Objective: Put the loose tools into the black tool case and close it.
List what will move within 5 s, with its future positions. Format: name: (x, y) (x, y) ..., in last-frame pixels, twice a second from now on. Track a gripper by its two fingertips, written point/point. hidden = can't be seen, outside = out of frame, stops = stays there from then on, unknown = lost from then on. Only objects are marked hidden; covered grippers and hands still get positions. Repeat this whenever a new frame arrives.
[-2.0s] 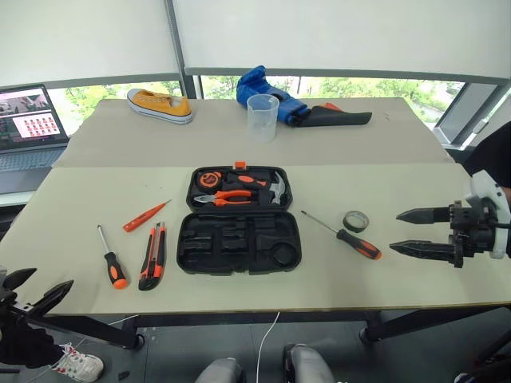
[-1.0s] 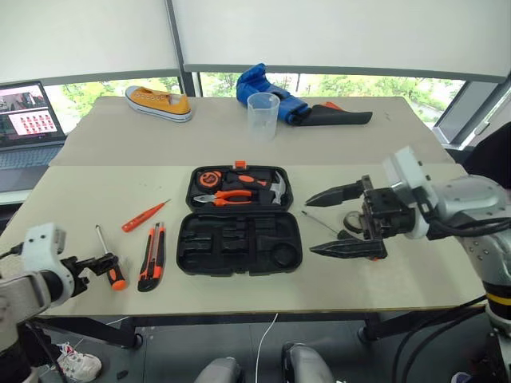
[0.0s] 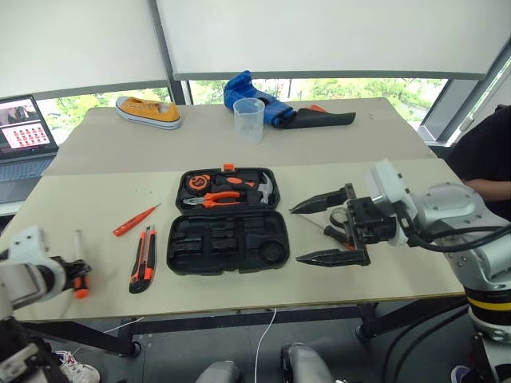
black and orange flathead screwdriver: (80, 270) (173, 222) (217, 212) (225, 219) (225, 219) (226, 219) (227, 219) (220, 220) (223, 221) (216, 222) (217, 221)
black and orange Phillips screwdriver: (335, 235) (343, 236) (349, 236) (349, 236) (347, 235) (348, 236) (349, 236) (341, 235) (344, 235) (323, 207) (249, 221)
orange voltage tester pen: (134, 221) (139, 216) (145, 213) (145, 213) (144, 213) (145, 213) (145, 213) (142, 217) (143, 216) (136, 219) (137, 217)
orange and black utility knife: (143, 260) (147, 258) (153, 254) (152, 254) (151, 255) (152, 254) (152, 254) (149, 255) (150, 256) (145, 259) (145, 259)
roll of black tape: (342, 217) (350, 218) (356, 219) (356, 219) (354, 219) (356, 219) (357, 219) (347, 217) (352, 219) (345, 217) hidden
black tool case: (228, 222) (234, 220) (240, 218) (240, 218) (238, 218) (239, 218) (240, 218) (234, 219) (237, 219) (231, 219) (232, 219)
left gripper: (80, 263)/(90, 268) (168, 219)/(172, 225) (208, 210)/(209, 216) (217, 217)/(217, 224) (227, 215)/(225, 222) (231, 207)/(229, 213) (228, 189)/(225, 195) (254, 194)/(254, 233) (248, 207)/(248, 247) (220, 209)/(221, 247) (188, 212)/(192, 249)
right gripper: (290, 211)/(295, 259) (306, 207)/(304, 250) (312, 207)/(305, 247) (313, 203)/(303, 243) (312, 207)/(303, 247) (322, 208)/(311, 245) (349, 217)/(332, 248) (398, 239)/(374, 261) (356, 236)/(342, 251) (335, 207)/(327, 221) (262, 214)/(263, 228)

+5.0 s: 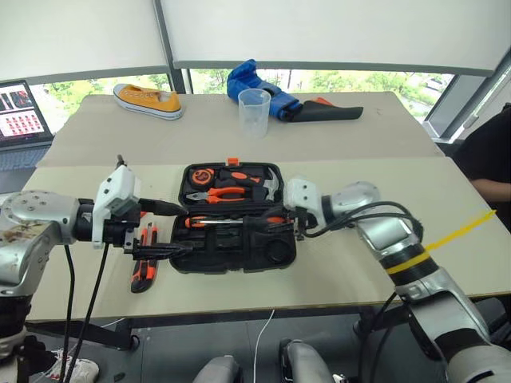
orange voltage tester pen: (137, 217) hidden hidden hidden (123, 222) (127, 220) (134, 217) (131, 219) (158, 218) (201, 224) (207, 234)
orange and black utility knife: (145, 259) (142, 260) (138, 262) (137, 262) (134, 264) (138, 261) (143, 258) (139, 260) (142, 258) stops
left gripper: (188, 212)/(192, 249) (189, 210)/(195, 247) (192, 207)/(198, 245) (192, 209)/(198, 245) (167, 218)/(178, 250) (92, 240)/(115, 262) (94, 223)/(116, 244) (125, 210)/(138, 225) (156, 214)/(160, 222) (195, 220)/(195, 229) (205, 229)/(202, 238)
right gripper: (262, 214)/(263, 228) (256, 212)/(255, 230) (251, 207)/(246, 227) (239, 221)/(240, 229) (238, 197)/(237, 205) (280, 188)/(273, 217) (288, 202)/(281, 242) (293, 209)/(286, 251) (301, 220)/(297, 262) (305, 227)/(300, 269) (305, 224)/(298, 265)

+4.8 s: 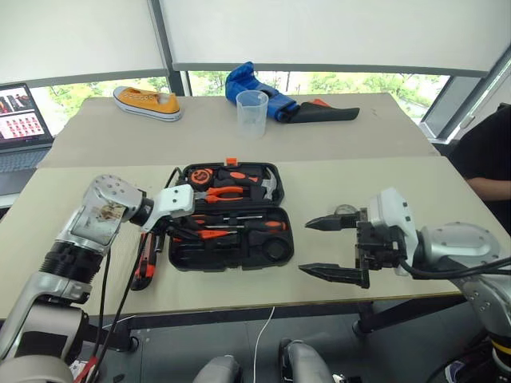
left gripper: (203, 229)/(200, 238) (208, 228)/(207, 239) (208, 223)/(207, 229) (207, 226)/(204, 234) (210, 229)/(205, 235) (212, 234)/(208, 239) (212, 232)/(207, 236) (209, 231)/(204, 235) (184, 213)/(187, 225) (135, 226)/(155, 240) (119, 238)/(149, 244)
right gripper: (304, 226)/(298, 266) (305, 222)/(297, 263) (305, 223)/(296, 263) (305, 223)/(296, 263) (304, 221)/(295, 261) (304, 220)/(295, 260) (304, 221)/(295, 260) (305, 222)/(296, 260) (297, 214)/(288, 252) (278, 214)/(275, 255) (267, 218)/(267, 259)

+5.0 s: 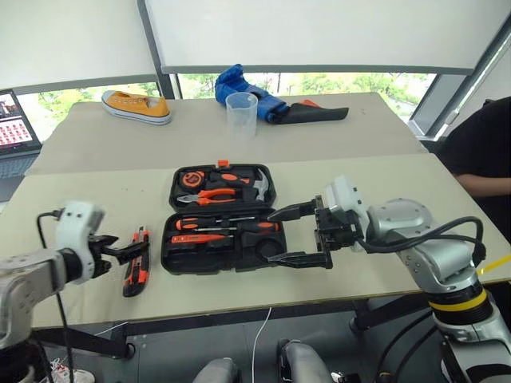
orange and black utility knife: (137, 263) (132, 263) (146, 223) (194, 244) (210, 254) (212, 257) stops
left gripper: (119, 238)/(149, 244) (130, 252)/(147, 255) (148, 214)/(157, 224) (195, 233)/(195, 252) (213, 242)/(211, 262) (212, 223)/(206, 255) (210, 243)/(204, 247) (213, 251)/(208, 256) (214, 244)/(211, 250) stops
right gripper: (267, 218)/(267, 259) (269, 217)/(267, 259) (277, 223)/(277, 267) (286, 231)/(282, 275) (291, 231)/(284, 273) (292, 230)/(285, 272) (293, 225)/(287, 266) stops

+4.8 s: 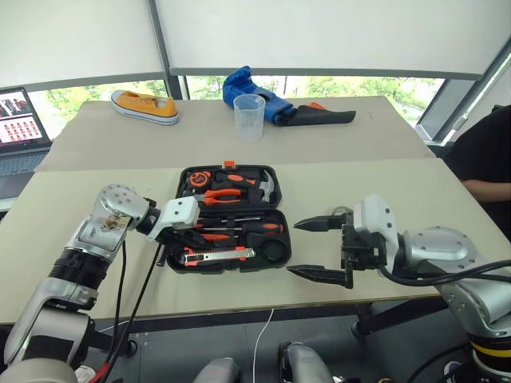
black and orange flathead screwdriver: (214, 222) (214, 222) (214, 222) (213, 222) (211, 222) (209, 222) (208, 222) (209, 222) (204, 223) (213, 222) (228, 227)
black and orange Phillips screwdriver: (248, 228) (248, 228) (248, 228) (247, 228) (245, 228) (244, 228) (243, 228) (244, 227) (240, 228) (248, 227) (263, 231)
orange voltage tester pen: (204, 238) (204, 238) (204, 238) (203, 238) (201, 239) (200, 239) (199, 239) (200, 239) (195, 240) (204, 239) (220, 244)
orange and black utility knife: (214, 256) (214, 257) (215, 258) (213, 257) (212, 257) (210, 258) (209, 258) (210, 258) (206, 259) (215, 258) (232, 263)
roll of black tape: (343, 216) (343, 216) (343, 216) (341, 216) (340, 215) (322, 214) (295, 227) (269, 250) (266, 250) (274, 249) (293, 251)
black tool case: (228, 219) (228, 219) (228, 219) (227, 219) (225, 219) (223, 220) (222, 220) (223, 219) (220, 220) (228, 219) (244, 224)
left gripper: (213, 244)/(208, 249) (213, 240)/(209, 252) (212, 235)/(210, 255) (219, 202)/(213, 241) (234, 196)/(231, 236) (232, 208)/(230, 250) (227, 219)/(224, 263) (220, 223)/(219, 267) (158, 207)/(166, 219) (168, 231)/(167, 238) (184, 244)/(183, 251)
right gripper: (293, 226)/(286, 268) (299, 227)/(292, 268) (305, 228)/(297, 267) (358, 226)/(343, 256) (344, 212)/(331, 232) (318, 212)/(311, 222) (288, 225)/(284, 239) (261, 246)/(258, 273) (307, 216)/(304, 221) (288, 224)/(288, 229) (309, 241)/(309, 246)

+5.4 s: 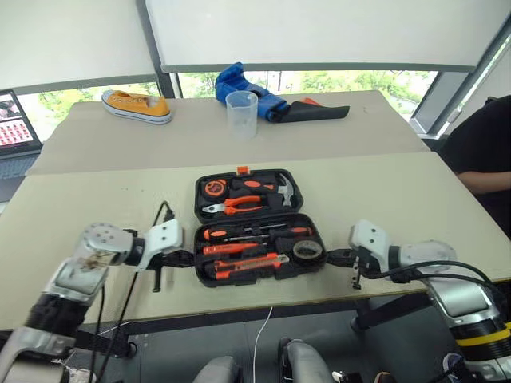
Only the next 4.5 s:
black and orange flathead screwdriver: (239, 231) (238, 231) (237, 232) (238, 229) (240, 216) (241, 207) hidden hidden hidden hidden
black and orange Phillips screwdriver: (275, 235) (274, 235) (274, 236) (274, 234) (273, 222) (273, 215) hidden hidden hidden hidden
orange voltage tester pen: (232, 248) (232, 249) (231, 251) (230, 248) (232, 232) (233, 223) hidden hidden hidden hidden
orange and black utility knife: (247, 266) (247, 269) (246, 270) (244, 266) (244, 250) (244, 240) hidden hidden hidden hidden
roll of black tape: (307, 251) (306, 257) (306, 258) (304, 255) (302, 243) (300, 235) hidden hidden hidden hidden
black tool case: (255, 228) (255, 229) (255, 230) (255, 225) (256, 206) (258, 203) (259, 233) (265, 235) (278, 235) (273, 233)
left gripper: (196, 256)/(195, 263) (176, 230)/(178, 236) (203, 194)/(202, 199) (199, 190)/(198, 195) (198, 173)/(198, 179) (188, 180)/(191, 188) (160, 221)/(171, 237) (220, 191)/(218, 195) (224, 223)/(222, 228) (261, 228)/(259, 233)
right gripper: (326, 254)/(326, 260) (335, 228)/(329, 235) (307, 184)/(291, 193) (295, 184)/(295, 190) (306, 172)/(306, 177) (323, 184)/(321, 190) (345, 248)/(340, 258) (312, 278)/(311, 282) (332, 233)/(331, 237) (324, 251)/(323, 255)

